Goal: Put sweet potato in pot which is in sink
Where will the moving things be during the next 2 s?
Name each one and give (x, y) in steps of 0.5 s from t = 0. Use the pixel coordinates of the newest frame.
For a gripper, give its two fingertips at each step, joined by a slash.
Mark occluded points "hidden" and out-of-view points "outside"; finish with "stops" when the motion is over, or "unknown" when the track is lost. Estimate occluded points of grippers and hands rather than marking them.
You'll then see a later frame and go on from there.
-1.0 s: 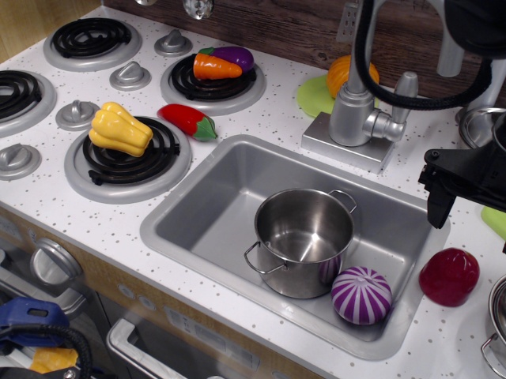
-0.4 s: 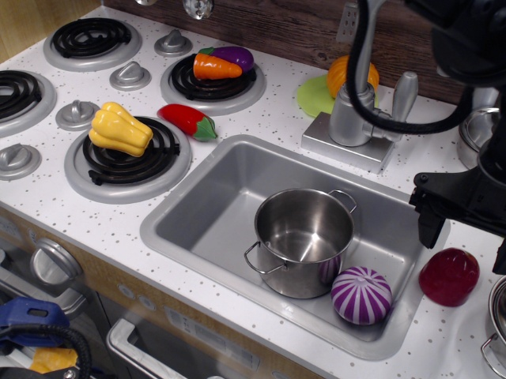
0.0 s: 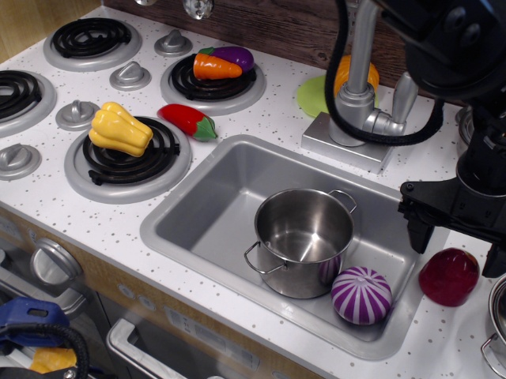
dark red toy sweet potato: (449, 277) (445, 275) (435, 265) (401, 237) (343, 194)
black robot gripper: (418, 253)/(490, 277) (411, 263)/(482, 284) (402, 262)/(469, 281) (375, 233)/(430, 256) (323, 186)/(368, 217)

